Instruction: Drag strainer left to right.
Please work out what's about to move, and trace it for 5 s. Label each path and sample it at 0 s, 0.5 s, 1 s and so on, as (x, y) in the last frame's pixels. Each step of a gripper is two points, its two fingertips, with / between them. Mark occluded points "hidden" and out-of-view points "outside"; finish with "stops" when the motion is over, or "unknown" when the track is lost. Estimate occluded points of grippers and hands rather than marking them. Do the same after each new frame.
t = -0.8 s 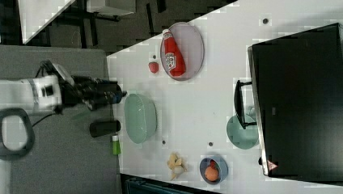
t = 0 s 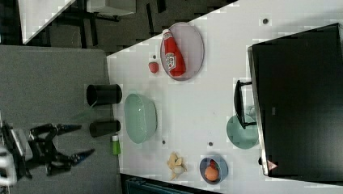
green oval strainer: (140, 118) (140, 118) (140, 118) (142, 118) (147, 118) (150, 118) (151, 117) (157, 115) (166, 113) (178, 112) (186, 110)
robot gripper: (81, 126)/(95, 150) (101, 126)/(110, 147) (120, 125)/(125, 144) (135, 120)/(139, 139) (146, 111)/(151, 130) (152, 107)/(158, 127) (154, 109)/(160, 129) (161, 106)/(166, 128) (171, 104)/(177, 127) (183, 103)/(189, 126) (193, 101)/(199, 125)

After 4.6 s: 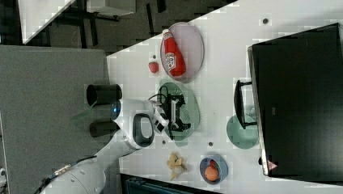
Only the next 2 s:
green oval strainer: (179, 111) (186, 110) (194, 108) (201, 106) (204, 107)
robot gripper: (184, 102)/(190, 126) (194, 100)/(200, 125) (204, 98)/(210, 123) (211, 97)/(217, 123) (200, 105)/(206, 129)

